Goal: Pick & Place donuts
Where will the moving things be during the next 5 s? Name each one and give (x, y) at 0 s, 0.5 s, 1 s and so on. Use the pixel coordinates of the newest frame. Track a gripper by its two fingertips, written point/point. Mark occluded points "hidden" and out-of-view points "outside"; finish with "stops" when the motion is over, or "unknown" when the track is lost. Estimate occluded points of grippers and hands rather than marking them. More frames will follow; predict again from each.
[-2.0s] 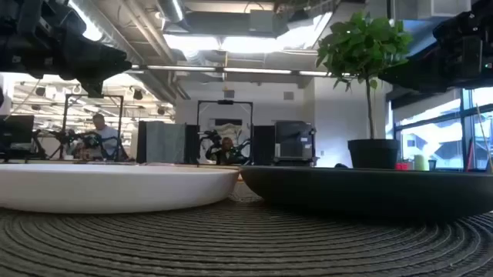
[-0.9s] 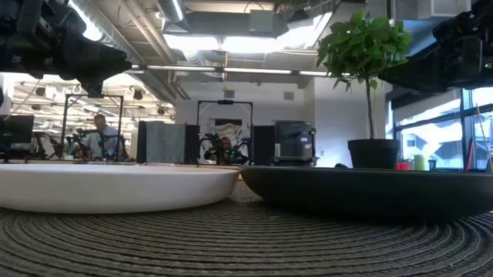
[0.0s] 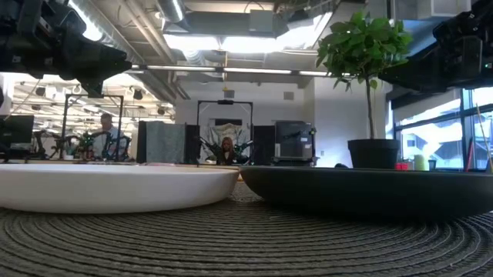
robot's left gripper: (131, 67)/(126, 59) (131, 67)/(126, 59) (131, 67)/(126, 59) (131, 67)/(126, 59) (131, 67)/(126, 59) (131, 67)/(126, 59) (131, 67)/(127, 60) (132, 53)/(128, 45) (132, 53)/(128, 45) (135, 59)/(129, 46) (135, 59)/(129, 46)
robot's right gripper: (381, 73)/(378, 76) (381, 73)/(378, 76) (381, 73)/(378, 76) (381, 73)/(378, 76) (381, 73)/(378, 76) (381, 73)/(378, 76) (381, 70)/(378, 78) (379, 73)/(377, 81) (378, 70)/(376, 84) (379, 69)/(376, 83) (371, 123)/(374, 130)

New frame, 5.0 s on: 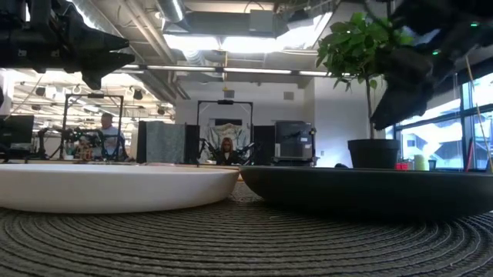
robot's right gripper: (371, 123)/(374, 130) (381, 167)/(388, 168) (379, 178)/(388, 179) (384, 179)/(388, 180) (386, 180)/(390, 181) (387, 180)/(389, 181) (383, 168)/(384, 168) (342, 123)/(342, 123) (339, 140)/(339, 140) (338, 166)/(338, 166) (342, 163)/(338, 165)

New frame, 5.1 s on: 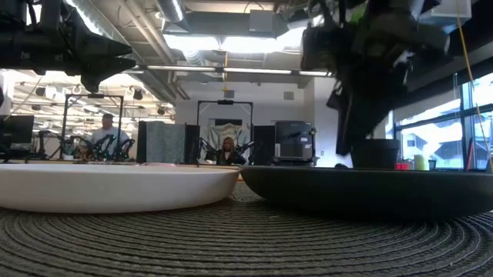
orange crumb-topped donut: hidden hidden hidden hidden (317, 143) (360, 116) (376, 138) (379, 161) (378, 162) (369, 170) (367, 172)
robot's right gripper: (345, 150)/(340, 153) (315, 136)/(317, 138) (306, 170)/(310, 170) (309, 173)/(309, 173) (315, 144)/(315, 144) (365, 108)/(364, 108) (370, 123)/(369, 123) (375, 154)/(375, 155) (375, 154)/(374, 154) (377, 147)/(371, 152) (351, 80)/(348, 84)

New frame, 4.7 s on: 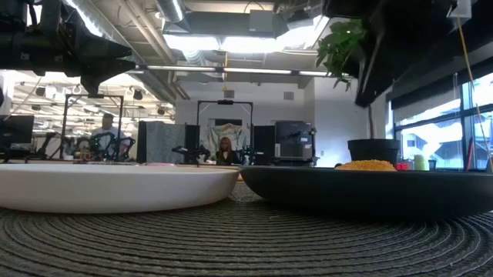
chocolate-iced donut: hidden hidden hidden hidden hidden (126, 152) (138, 141) (142, 160) (142, 166) stops
robot's left gripper: (135, 66)/(132, 55) (134, 65)/(129, 53) (120, 127)/(119, 120) (120, 151)/(120, 150) (110, 168)/(109, 170) (117, 154)/(117, 154) (143, 127)/(142, 127) (146, 157)/(145, 156) (145, 162)/(143, 161) (146, 162)/(141, 159) (145, 147)/(139, 145)
robot's right gripper: (367, 99)/(361, 105) (335, 74)/(334, 77) (311, 76)/(312, 77) (304, 86)/(305, 87) (301, 89)/(303, 89) (302, 89)/(303, 90) stops

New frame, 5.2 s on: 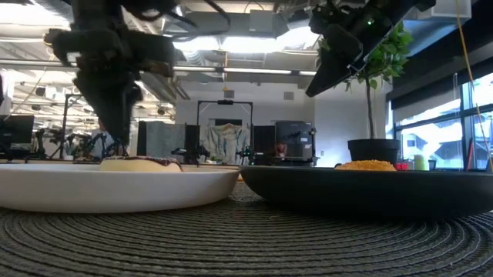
white-iced donut: hidden hidden hidden hidden hidden hidden hidden hidden (80, 54) (108, 109) (101, 154)
robot's left gripper: (123, 141)/(118, 138) (24, 99)/(4, 83) outside outside outside outside outside outside (133, 80)/(133, 79) (138, 117)/(138, 117) (132, 155)/(128, 155)

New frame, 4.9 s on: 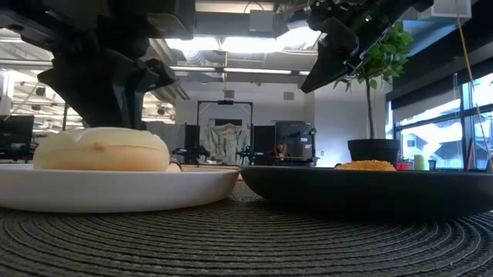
white-iced donut: (102, 154) (99, 155) (99, 162) (99, 169) (99, 174) stops
small purple donut: hidden hidden hidden hidden hidden hidden hidden hidden hidden (159, 65) (181, 40)
robot's left gripper: (132, 154)/(129, 155) (132, 155)/(126, 155) (134, 154)/(120, 156) (127, 107)/(114, 105) (67, 103)/(66, 101) outside outside outside outside (122, 94)/(122, 93) (183, 33)/(183, 33)
robot's right gripper: (302, 90)/(303, 91) (303, 91)/(304, 92) (303, 92)/(304, 92) (305, 93)/(306, 94) (306, 94)/(307, 95) (307, 95)/(308, 95) (307, 95)/(308, 95) (307, 95)/(308, 95) (307, 95)/(308, 95) (279, 63)/(280, 65) (231, 35)/(236, 41)

